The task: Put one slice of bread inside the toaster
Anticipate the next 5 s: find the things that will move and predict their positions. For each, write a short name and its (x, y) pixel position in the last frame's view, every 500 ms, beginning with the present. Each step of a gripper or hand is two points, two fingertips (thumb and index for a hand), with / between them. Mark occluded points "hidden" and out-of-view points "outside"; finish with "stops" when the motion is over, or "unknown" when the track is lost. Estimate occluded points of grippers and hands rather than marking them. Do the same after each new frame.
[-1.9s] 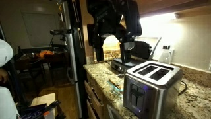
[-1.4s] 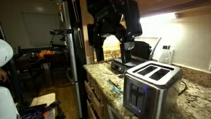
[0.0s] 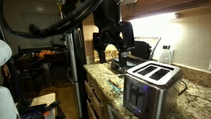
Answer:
person's hand: (10, 75)/(9, 79) (9, 74)/(9, 77) outside outside (25, 68)/(23, 72) (32, 66)/(30, 70) (34, 65)/(32, 70) stops
gripper: (122, 66)/(104, 63) (120, 67)/(105, 64) (118, 66)/(105, 63) (115, 69)/(106, 64) (113, 73)/(106, 67) (111, 69)/(109, 64) (114, 68)/(112, 63) (113, 69)/(112, 64) (113, 72)/(112, 66) (112, 72)/(112, 66) (111, 73)/(112, 67)

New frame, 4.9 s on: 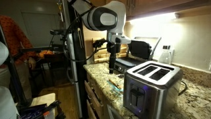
gripper: (111, 73)/(112, 67) (110, 75)/(112, 69) (109, 76)/(111, 70) (108, 79)/(111, 72) (106, 83)/(112, 77) (106, 85)/(112, 79) (107, 85)/(111, 80) (107, 85)/(111, 81) (107, 85)/(112, 80) (110, 84)/(115, 78) (110, 84)/(115, 78)

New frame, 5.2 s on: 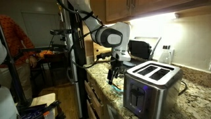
slice of bread: (118, 83) (118, 83) (118, 83) (118, 83) (118, 83) (119, 83) (119, 82) (120, 82) (121, 81) (123, 79) (123, 79)
gripper: (110, 84)/(116, 78) (110, 84)/(116, 78) (110, 84)/(115, 78) (110, 84)/(115, 78) (111, 84)/(114, 80) (111, 83)/(114, 80) (113, 82)/(114, 80) (114, 81)/(115, 80) (118, 78)/(118, 77) (121, 74)/(121, 73) (121, 74)/(121, 73)

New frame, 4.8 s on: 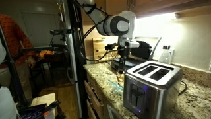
slice of bread: (123, 78) (122, 79) (121, 76) (120, 72) (119, 68) (120, 65) (120, 63) (124, 58) (131, 50) (137, 50) (142, 52)
person's hand: (35, 64)/(33, 68) (33, 64)/(30, 69) (31, 66)/(28, 70) (29, 67)/(26, 71) (26, 68)/(23, 72) (23, 69)/(19, 73) outside outside outside (9, 74)/(9, 78) (9, 73)/(9, 77)
gripper: (121, 73)/(121, 73) (121, 74)/(121, 73) (120, 72)/(120, 71) (118, 68)/(118, 67) (118, 64)/(117, 64) (118, 58)/(117, 58) (119, 56)/(118, 56) (122, 51)/(121, 51) (131, 41)/(129, 42) (136, 41)/(134, 42) (142, 43)/(140, 44)

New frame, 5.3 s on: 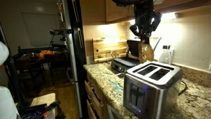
slice of bread: (146, 53) (148, 56) (148, 59) (149, 61) (151, 62) (156, 63) (159, 63) (160, 63) (160, 63) (160, 63) (159, 68)
gripper: (147, 44)/(144, 45) (149, 48)/(146, 48) (149, 51)/(146, 52) (150, 53)/(147, 54) (152, 54)/(149, 54) (157, 55)/(154, 55) (160, 55)/(157, 56) stops

